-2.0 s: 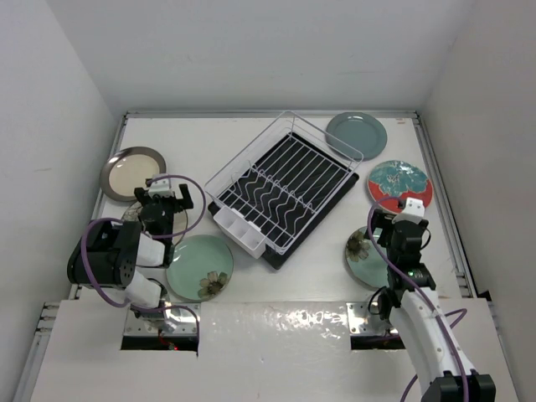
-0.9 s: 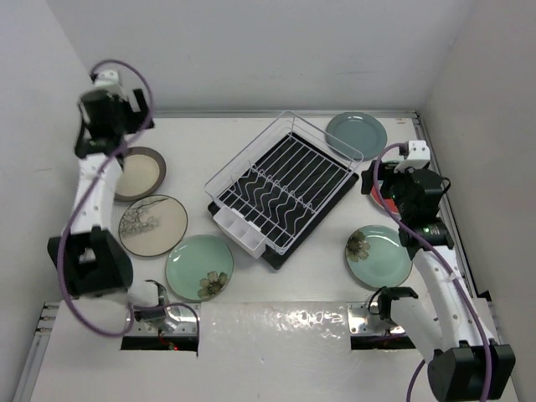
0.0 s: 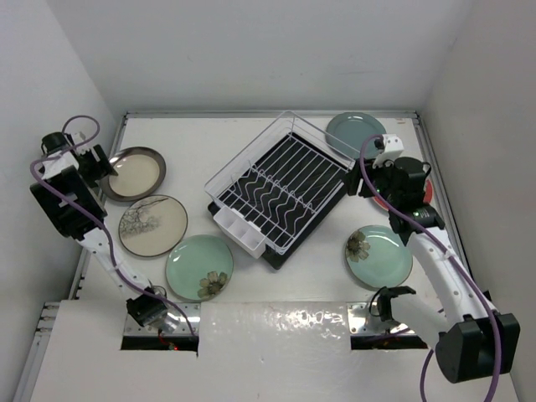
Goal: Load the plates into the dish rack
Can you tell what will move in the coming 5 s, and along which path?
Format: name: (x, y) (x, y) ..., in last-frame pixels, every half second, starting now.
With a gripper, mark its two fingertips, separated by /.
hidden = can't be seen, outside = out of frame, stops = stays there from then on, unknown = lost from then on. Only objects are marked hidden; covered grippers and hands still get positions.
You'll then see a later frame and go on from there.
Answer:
cream plate with dark metallic rim: (133, 174) (136, 173) (142, 164) (147, 149) (165, 121) (211, 109) (232, 139) (238, 149) (244, 153) stops
robot's left gripper: (100, 184)/(118, 174) (113, 181)/(121, 177) (117, 167)/(120, 166) (125, 135)/(127, 135) (144, 99)/(146, 100) (199, 80)/(201, 82) (223, 112)/(226, 115) (231, 122)/(233, 123) (236, 129)/(238, 131) (234, 129)/(236, 131) (235, 135)/(237, 137)
robot's right gripper: (344, 175)/(361, 172) (342, 170)/(360, 167) (345, 172)/(364, 169) (346, 180)/(366, 177) (346, 186)/(366, 183) (346, 192)/(366, 189) (349, 200)/(369, 197) (351, 203)/(371, 201) (352, 204)/(373, 201) stops

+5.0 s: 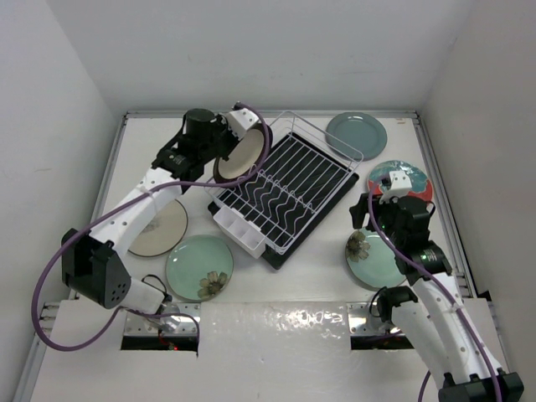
cream plate with tree pattern: (153, 225) (153, 225) (153, 225) (153, 225) (153, 225) (153, 225) (153, 225) (153, 225) (154, 225) (156, 218) (152, 193)
robot's left gripper: (235, 135)/(237, 137) (238, 129)/(240, 130) (232, 136)/(234, 138) (238, 147)/(241, 150) (235, 153)/(242, 160) (229, 135)/(248, 152) (164, 68)/(200, 83) (106, 222)/(130, 211) (118, 239)/(136, 229) (136, 227)/(138, 226) (118, 191)/(120, 190)
robot's right gripper: (351, 207)/(374, 205) (351, 210)/(374, 207) (352, 212)/(375, 210) (353, 211)/(377, 209) (354, 213)/(378, 210) (352, 215)/(376, 212) (342, 213)/(365, 209) (332, 203)/(350, 198) (329, 198)/(346, 194) (332, 196)/(350, 192) (334, 197)/(352, 194)

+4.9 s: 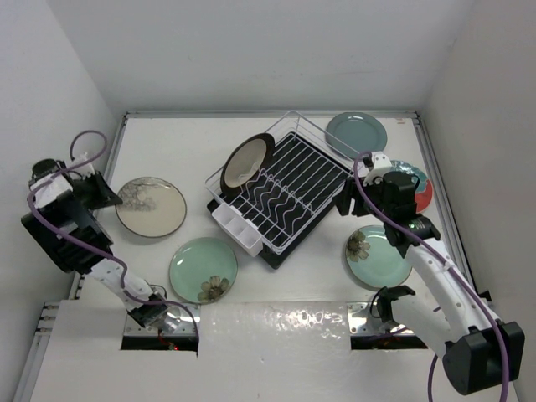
cream plate with tree pattern: (151, 207) (155, 155) (170, 111) (216, 94) (251, 101) (257, 134) (251, 147) (248, 159) (249, 167) stops
robot's left gripper: (122, 201)/(124, 200) (117, 147)/(119, 147) (146, 76)/(148, 77) (202, 59)/(204, 60) (243, 62)/(245, 64) (260, 119)/(261, 121) (258, 123)/(259, 125) (257, 144)/(257, 146) (252, 149)/(253, 150) (251, 144)/(258, 154) (248, 112)/(265, 133)
robot's right gripper: (334, 198)/(352, 194) (333, 199)/(352, 195) (333, 199)/(352, 195) (334, 203)/(352, 199) (334, 203)/(352, 200) (333, 205)/(352, 202) (336, 207)/(356, 204) (337, 208)/(357, 204) (338, 210)/(358, 207) (338, 213)/(360, 209) (337, 215)/(358, 211)

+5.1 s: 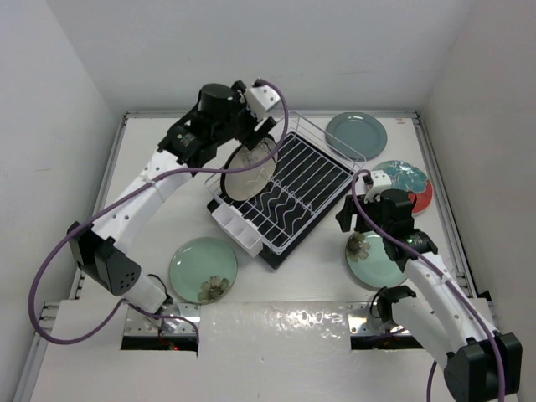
green plate with flower: (203, 270) (203, 270) (203, 270) (203, 270) (196, 261) (171, 230) (154, 199) (173, 125) (213, 77) (270, 95) (263, 126)
robot's left gripper: (248, 107)/(265, 129) (129, 123)/(156, 131) (167, 237)/(183, 249) (178, 247)/(188, 257) (185, 253)/(186, 254) (148, 207)/(149, 208) (134, 177)/(136, 177) (138, 115)/(140, 116) (188, 48)/(191, 50) (260, 57)/(262, 59) (264, 101)/(265, 103)

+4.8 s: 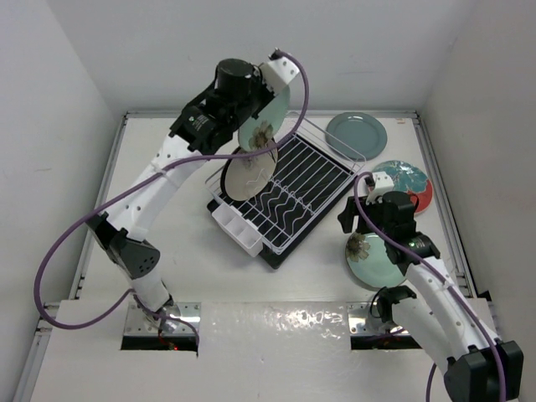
green plate with flower: (265, 118) (261, 143) (258, 161) (256, 174) stops
green plate with flower: (379, 256) (379, 256) (379, 256) (379, 256) (379, 256) (379, 256) (375, 244) (371, 226) (367, 224) (359, 235) (353, 242)
robot's left gripper: (261, 85)/(263, 87) (260, 112)/(261, 114) (258, 138)/(259, 140) (256, 153)/(257, 154) (253, 136)/(265, 150) (269, 95)/(283, 113) (269, 115)/(282, 131) (272, 117)/(285, 134) (307, 137)/(315, 156) (354, 178)/(355, 201) (365, 196)/(362, 220)
robot's right gripper: (339, 215)/(360, 212) (339, 217)/(360, 214) (339, 217)/(360, 213) (341, 221)/(363, 219) (358, 221)/(384, 230) (401, 237)/(418, 260) (399, 250)/(406, 259) (393, 246)/(394, 247) (394, 232)/(394, 233) (387, 233)/(388, 234) (382, 234)/(383, 234)

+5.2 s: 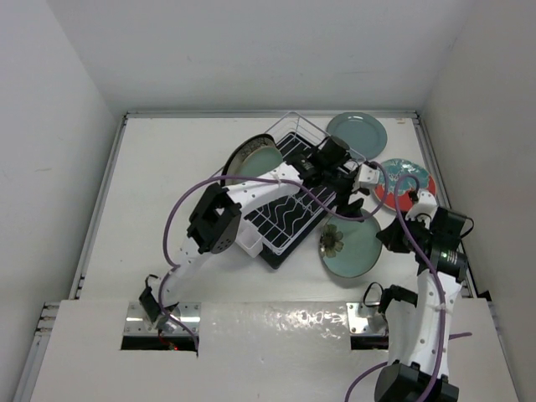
green plate with flower: (351, 243) (360, 237) (373, 224) (322, 149) (284, 146) (270, 167) (265, 184) stops
robot's left gripper: (370, 197)/(364, 222) (358, 228)/(356, 232) (367, 205)/(367, 208) (327, 130)/(330, 133) (261, 138)/(264, 141) (258, 154)/(262, 157) (251, 176)/(255, 179) (252, 164)/(264, 172) (252, 135)/(269, 146) (240, 132)/(258, 141) (247, 126)/(265, 135)
robot's right gripper: (379, 233)/(380, 234) (381, 230)/(382, 230) (409, 205)/(438, 212) (435, 177)/(462, 189) (425, 179)/(447, 191) (423, 183)/(446, 195) (422, 184)/(445, 196) (415, 189)/(439, 201) (397, 202)/(414, 220) (410, 208)/(417, 224) (412, 208)/(413, 210)

